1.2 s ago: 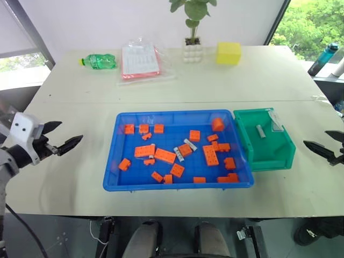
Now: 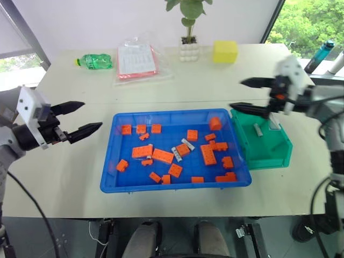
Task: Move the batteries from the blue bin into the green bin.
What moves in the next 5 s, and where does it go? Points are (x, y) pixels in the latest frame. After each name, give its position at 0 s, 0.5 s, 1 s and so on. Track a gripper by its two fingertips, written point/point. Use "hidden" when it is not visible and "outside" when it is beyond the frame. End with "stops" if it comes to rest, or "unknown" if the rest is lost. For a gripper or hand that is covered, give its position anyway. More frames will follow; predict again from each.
grey battery: (149, 152) (148, 151) (147, 150) (174, 136) (221, 117) (254, 126) (249, 137) (249, 138) hidden hidden (253, 138)
grey battery: (176, 154) (175, 154) (173, 154) (174, 154) (176, 153) (175, 153) (174, 153) (174, 153) (174, 151) (206, 134) (253, 132)
long orange brick: (142, 152) (140, 152) (138, 152) (136, 150) stops
left gripper: (85, 103)/(103, 123) (102, 116)/(113, 140) (111, 126)/(119, 152) (117, 127)/(124, 154) (124, 125)/(130, 152) (129, 122)/(135, 149) (131, 122)/(137, 149) (132, 124)/(138, 152) (130, 123)/(136, 151) (134, 120)/(140, 148) (139, 119)/(143, 146)
right gripper: (240, 82)/(228, 105) (186, 108)/(180, 130) (153, 136)/(147, 154) (175, 129)/(170, 143) (224, 110)/(215, 123) (253, 102)/(241, 119) (214, 103)/(211, 127) (171, 135)/(183, 157) (167, 144)/(177, 162) (201, 127)/(204, 143) (247, 103)/(241, 123)

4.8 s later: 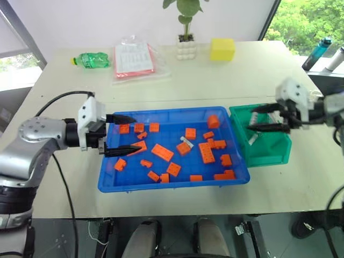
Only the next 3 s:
grey battery: (253, 119) (252, 152) (252, 151) hidden hidden hidden (255, 152)
grey battery: (187, 142) (187, 142) (185, 142) (183, 142) (181, 143) (179, 142) (219, 117)
long orange brick: (136, 148) (136, 148) (134, 148) (132, 150) (130, 151) (130, 151) (136, 148)
right gripper: (251, 110)/(247, 127) (241, 92)/(233, 116) (195, 119)/(199, 146) (181, 127)/(193, 149) (173, 134)/(189, 152) (173, 134)/(184, 148) (218, 109)/(218, 125)

